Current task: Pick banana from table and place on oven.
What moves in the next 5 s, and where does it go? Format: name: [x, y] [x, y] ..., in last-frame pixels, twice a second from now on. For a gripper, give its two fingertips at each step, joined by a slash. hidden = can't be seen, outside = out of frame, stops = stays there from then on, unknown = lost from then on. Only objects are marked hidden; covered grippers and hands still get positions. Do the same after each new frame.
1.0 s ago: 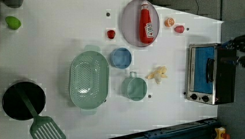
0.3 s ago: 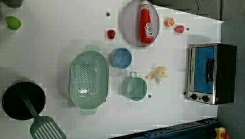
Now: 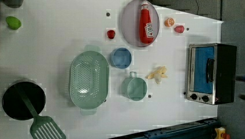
peeled toy banana: [158, 74] [158, 74] [158, 74] [158, 74] [158, 74] [160, 74] [184, 74] [221, 75] [239, 75] [241, 75] [235, 78]
black robot gripper: [236, 79]/[241, 99] [177, 77]/[188, 91] [170, 66]/[177, 80] [159, 68]/[167, 80] [153, 72]/[160, 80] [156, 74]/[159, 76] [179, 73]/[182, 75] [216, 74]/[219, 76] [234, 73]/[238, 76] [236, 73]/[240, 75] [232, 77]/[236, 79]

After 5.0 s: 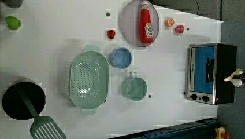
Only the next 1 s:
peeled toy banana: [235, 78] [231, 77] [228, 76]
black robot gripper: [232, 77]/[236, 79] [234, 73]/[239, 82] [235, 70]/[243, 86]

